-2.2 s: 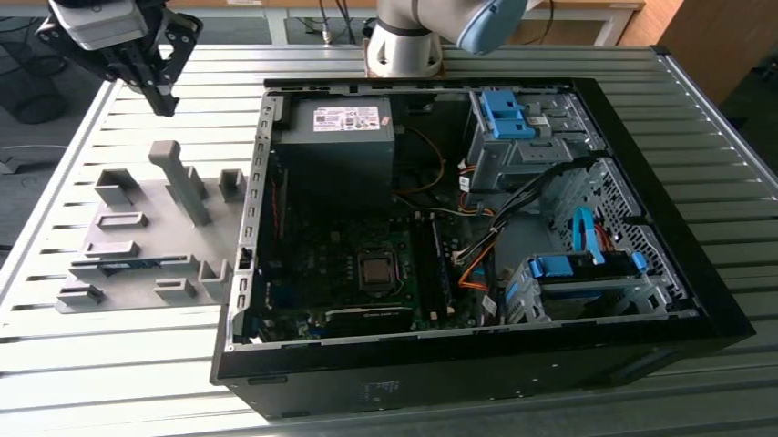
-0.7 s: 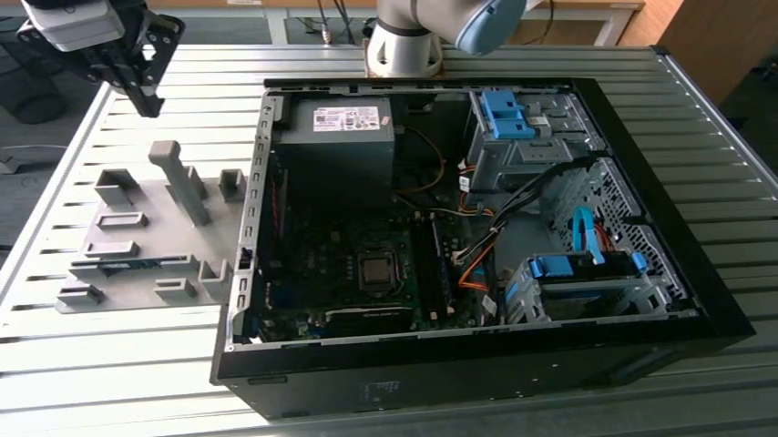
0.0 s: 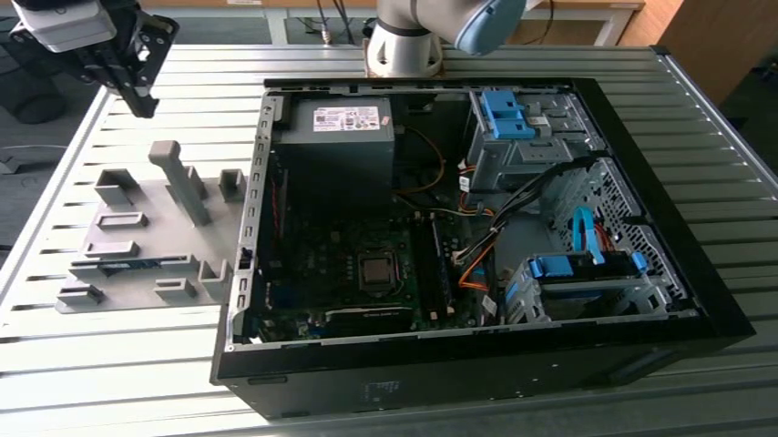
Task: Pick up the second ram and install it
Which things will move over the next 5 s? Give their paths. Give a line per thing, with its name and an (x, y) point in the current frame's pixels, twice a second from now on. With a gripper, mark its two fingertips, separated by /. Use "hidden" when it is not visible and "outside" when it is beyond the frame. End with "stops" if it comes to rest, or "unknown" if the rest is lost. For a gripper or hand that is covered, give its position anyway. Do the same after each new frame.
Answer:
gripper: (152, 119)/(151, 119) (147, 122)/(147, 122) (144, 128)/(143, 128) (141, 133)/(141, 133) (133, 137)/(132, 137) (119, 140)/(118, 140) (109, 145)/(108, 145) (102, 152)/(101, 152) (89, 157)/(88, 157) (74, 159)/(73, 159) (60, 161)/(59, 161)

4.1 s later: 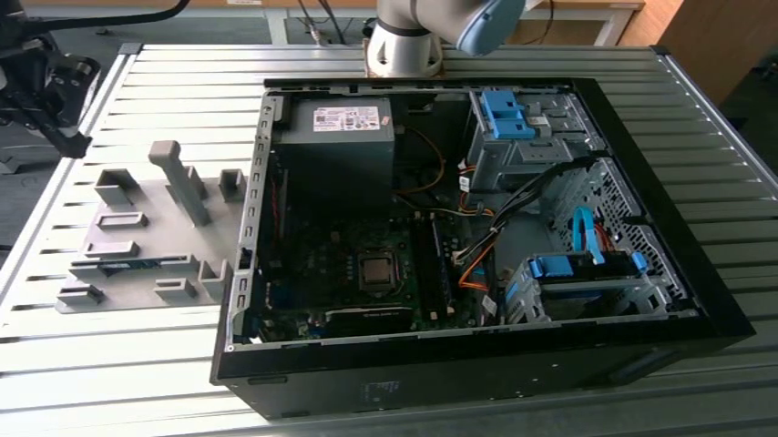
gripper: (85, 158)/(85, 158) (71, 160)/(70, 160) (58, 161)/(58, 161) stops

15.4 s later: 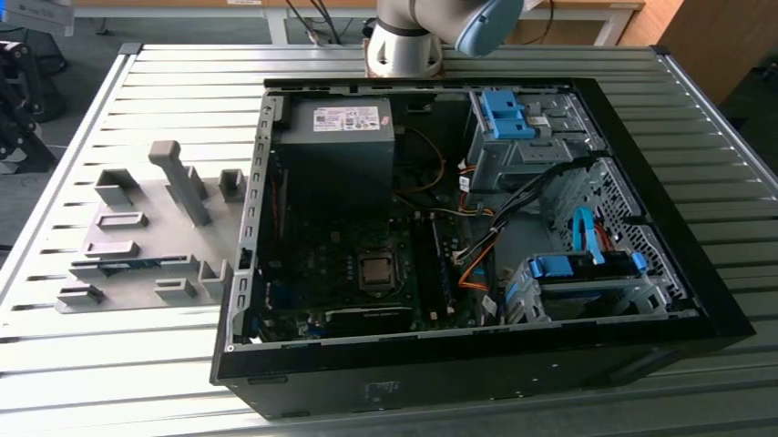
gripper: (47, 171)/(47, 172) (52, 164)/(42, 180) (54, 159)/(38, 184) (55, 160)/(39, 185) (59, 167)/(45, 192) (62, 177)/(48, 202) (64, 180)/(50, 205) (64, 180)/(50, 205) (68, 181)/(54, 207) (74, 186)/(61, 211) (79, 193)/(66, 218)

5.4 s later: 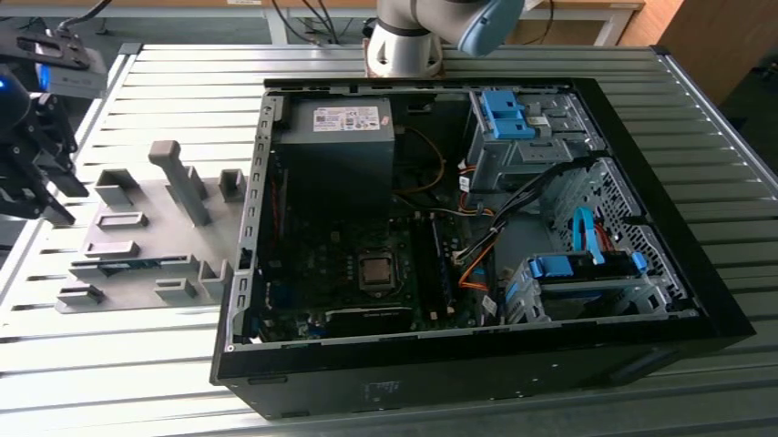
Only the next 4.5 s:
gripper: (81, 200)/(69, 225) (87, 207)/(75, 232) (94, 212)/(82, 237) (94, 212)/(82, 237) (94, 212)/(82, 237) (95, 213)/(83, 238) (99, 217)/(88, 242) stops

